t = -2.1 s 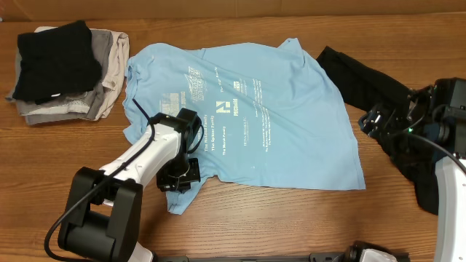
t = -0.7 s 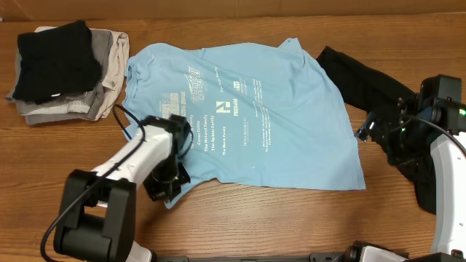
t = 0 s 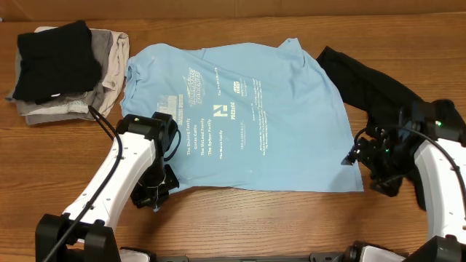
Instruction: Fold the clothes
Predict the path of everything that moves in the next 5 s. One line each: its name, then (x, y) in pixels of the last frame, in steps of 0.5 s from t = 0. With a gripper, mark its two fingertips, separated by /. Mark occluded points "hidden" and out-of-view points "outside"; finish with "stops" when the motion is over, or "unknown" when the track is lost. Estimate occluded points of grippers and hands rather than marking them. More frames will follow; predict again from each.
light blue t-shirt: (237, 119) (237, 119) (237, 119) (237, 119) (237, 121) (235, 115) (230, 108) (228, 103) (226, 99) stops
robot's left gripper: (155, 207)/(156, 206) (160, 193)/(161, 193) (158, 192)/(159, 192) (158, 192)/(158, 191) (146, 199)/(146, 199) (144, 181)/(144, 181) (139, 155)/(139, 155) (141, 133)/(141, 133) (126, 118)/(127, 117) (128, 122)/(132, 119) (110, 116)/(145, 103)
robot's right gripper: (342, 163)/(368, 185) (337, 176)/(353, 197) (347, 177)/(357, 192) (352, 186)/(354, 189) (362, 194)/(362, 194) (368, 165)/(368, 165) (352, 135)/(352, 135) (345, 118)/(345, 118) (344, 104)/(344, 104) (324, 102)/(326, 103) (331, 88)/(361, 104)

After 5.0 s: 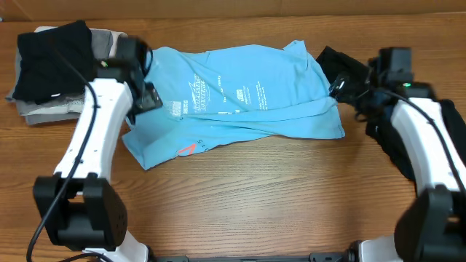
robot's left gripper: (110, 116)/(145, 103) (124, 119)/(164, 106) (150, 147)/(188, 136) (152, 174)/(181, 163) (137, 172)/(161, 156) (143, 175)/(163, 160) (157, 165)/(162, 161) (159, 163)/(160, 162) stops
robot's right gripper: (331, 88)/(361, 104) (338, 104)/(369, 125) (331, 127)/(360, 147) (328, 126)/(356, 144) (325, 127)/(352, 146) (324, 127)/(352, 146) (324, 130)/(352, 149) (324, 132)/(352, 151) (321, 138)/(346, 156) (317, 133)/(337, 145) (323, 126)/(338, 137)

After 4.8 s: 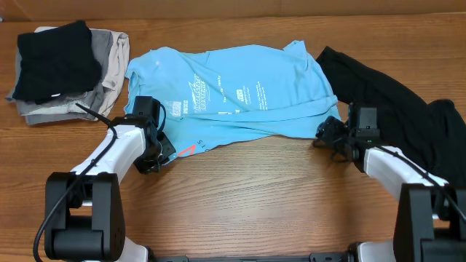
light blue t-shirt: (226, 98) (226, 99) (228, 107) (230, 121) (228, 129) (226, 135) stops
robot's left gripper: (159, 162)/(160, 162) (158, 162)/(159, 162) (147, 169)/(147, 169) (129, 173)/(129, 173) (113, 178)/(137, 172) (103, 145)/(141, 138) (124, 95)/(164, 93) (132, 34)/(171, 35) (148, 53)/(179, 56) (160, 71)/(171, 72) (158, 93)/(162, 94)
robot's right gripper: (320, 128)/(338, 140) (333, 135)/(336, 138) (336, 153)/(336, 153) (355, 174)/(355, 174) (349, 179)/(367, 194) (350, 140)/(370, 157) (334, 100)/(364, 116) (324, 63)/(357, 72) (313, 73)/(345, 79) stops

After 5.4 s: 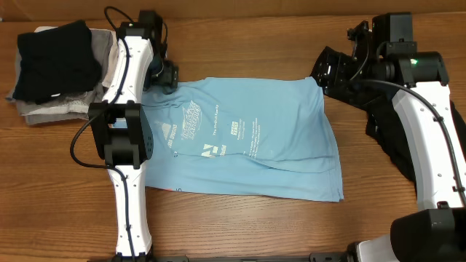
light blue t-shirt: (226, 137) (226, 137) (226, 136) (225, 133) (222, 127) (222, 127) (222, 127) (223, 127) (221, 133) (219, 141) (220, 151)
robot's left gripper: (146, 82)/(172, 83) (152, 70)/(175, 72) (164, 82)/(177, 83) (171, 69)/(171, 69) (170, 51)/(170, 51) (178, 53)/(178, 53) (178, 53)/(178, 53) (175, 54)/(175, 54) (162, 76)/(162, 76) (160, 82)/(160, 82) (149, 123)/(149, 123)
robot's right gripper: (314, 74)/(344, 81) (313, 74)/(344, 81) (313, 74)/(344, 80) (315, 65)/(343, 70) (311, 62)/(338, 67) (308, 73)/(328, 76) (298, 71)/(314, 73) (310, 73)/(310, 73) (321, 84)/(321, 84) (331, 111)/(331, 111) (328, 136)/(328, 136)

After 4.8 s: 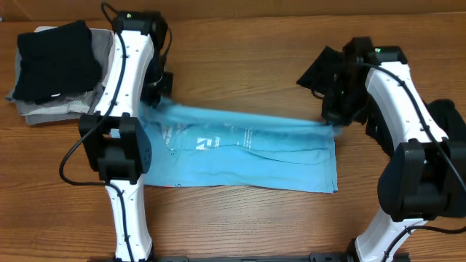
robot's left gripper: (152, 109)/(153, 109) (139, 138)/(155, 139) (135, 89)/(161, 89) (151, 105)/(166, 106) (155, 114)/(162, 114) (147, 114)/(161, 115) (146, 118)/(147, 118) (117, 122)/(117, 122) (113, 142)/(126, 140) (102, 115)/(118, 110) (81, 114)/(124, 104)
robot's right gripper: (330, 126)/(330, 126) (318, 148)/(339, 154) (319, 136)/(337, 142) (319, 136)/(338, 142) (318, 134)/(337, 140) (318, 133)/(337, 139) (318, 133)/(337, 138) (318, 131)/(337, 137) (316, 131)/(338, 138) (324, 111)/(358, 122) (322, 143)/(357, 156)

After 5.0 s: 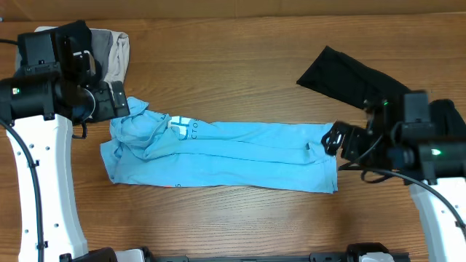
light blue t-shirt: (216, 152) (216, 152) (216, 152) (215, 152) (210, 153) (208, 154) (209, 153) (208, 154) (213, 155) (220, 154) (225, 148)
robot's left gripper: (81, 114)/(124, 104) (94, 119)/(133, 115) (112, 134)/(145, 135) (110, 143)/(137, 142) (120, 149)/(121, 149) (125, 137)/(125, 137) (124, 137)/(125, 137) (118, 139)/(119, 139) (113, 143)/(114, 143) (130, 139)/(131, 139) (142, 129)/(143, 128)
robot's right gripper: (322, 143)/(357, 156) (319, 138)/(353, 151) (319, 138)/(352, 150) (319, 138)/(352, 151) (319, 138)/(352, 150) (316, 136)/(346, 148) (309, 136)/(337, 146) (302, 148)/(328, 155) (314, 154)/(314, 154) (351, 153)/(351, 154) (326, 141)/(327, 141)

